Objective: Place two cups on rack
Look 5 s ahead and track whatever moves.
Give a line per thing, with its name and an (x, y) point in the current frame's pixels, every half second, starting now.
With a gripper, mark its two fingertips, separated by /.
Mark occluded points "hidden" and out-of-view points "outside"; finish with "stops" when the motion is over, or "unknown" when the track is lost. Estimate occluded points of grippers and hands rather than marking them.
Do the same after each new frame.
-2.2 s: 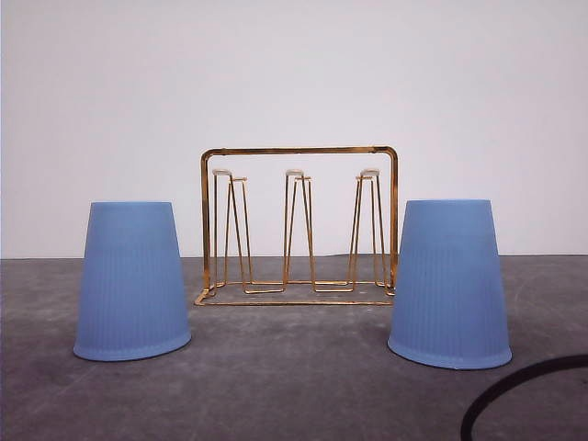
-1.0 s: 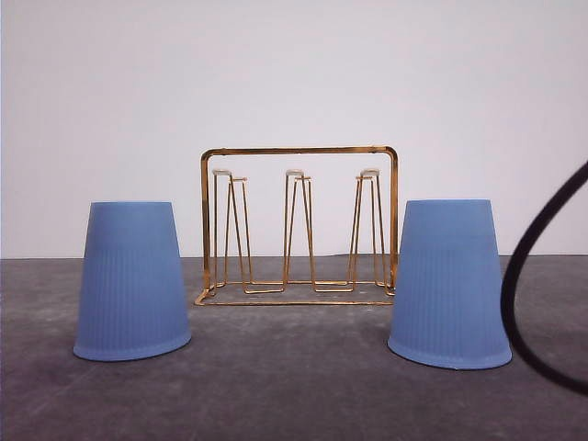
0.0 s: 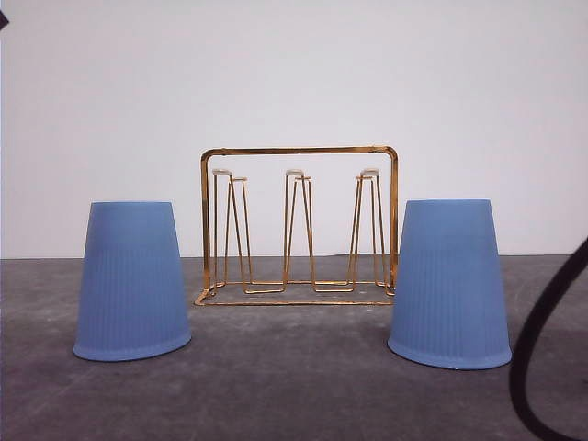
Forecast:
blue ribbed cup: (132, 281) (132, 281) (135, 278) (138, 244) (143, 153) (174, 174) (208, 203) (223, 217) stops
blue ribbed cup: (449, 285) (449, 285) (449, 285) (449, 285) (449, 285) (449, 285) (449, 285) (449, 285) (449, 285) (448, 274) (435, 193)
left gripper: (7, 22)/(0, 30) (113, 117)/(59, 137) (166, 206)/(90, 219) (181, 227)/(101, 232) (185, 141)/(105, 147) (213, 164)/(141, 169) (242, 195)/(178, 198) (243, 179)/(179, 185) (210, 126)/(138, 143) (126, 108)/(52, 139) (99, 115)/(53, 136)
right gripper: outside outside outside outside outside outside (583, 13)/(586, 20) (583, 13)/(586, 21) (569, 29)/(581, 42) (485, 134)/(540, 170) (442, 105)/(504, 133)

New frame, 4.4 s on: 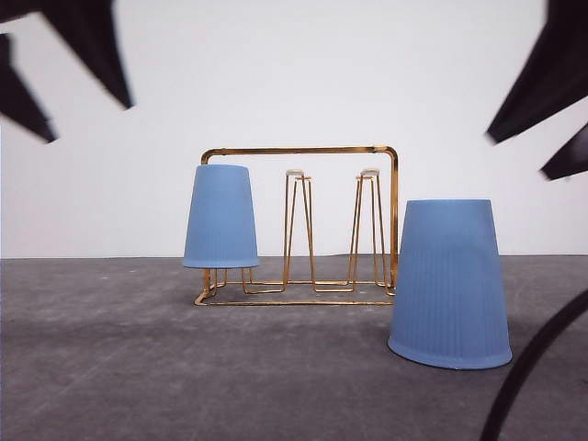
blue ribbed cup: (449, 285) (437, 204) (424, 123) (399, 95) (371, 159) (368, 209) (366, 216) stops
left gripper: (130, 107)/(51, 140) (103, 114)/(53, 136) (77, 122)/(54, 133) (64, 125)/(58, 129) (71, 119)/(65, 123) (75, 115)/(70, 119) (75, 115)/(70, 119) (75, 115)/(70, 119) (65, 119)/(57, 124) (51, 125)/(39, 131) (38, 130)/(21, 138)
right gripper: (491, 138)/(545, 175) (448, 108)/(509, 138) (404, 79)/(473, 101) (363, 85)/(431, 100) (338, 154)/(399, 161) (344, 176)/(407, 183) (365, 106)/(434, 125) (397, 74)/(468, 98) (442, 82)/(496, 102) (483, 103)/(514, 118) (524, 125)/(532, 133)

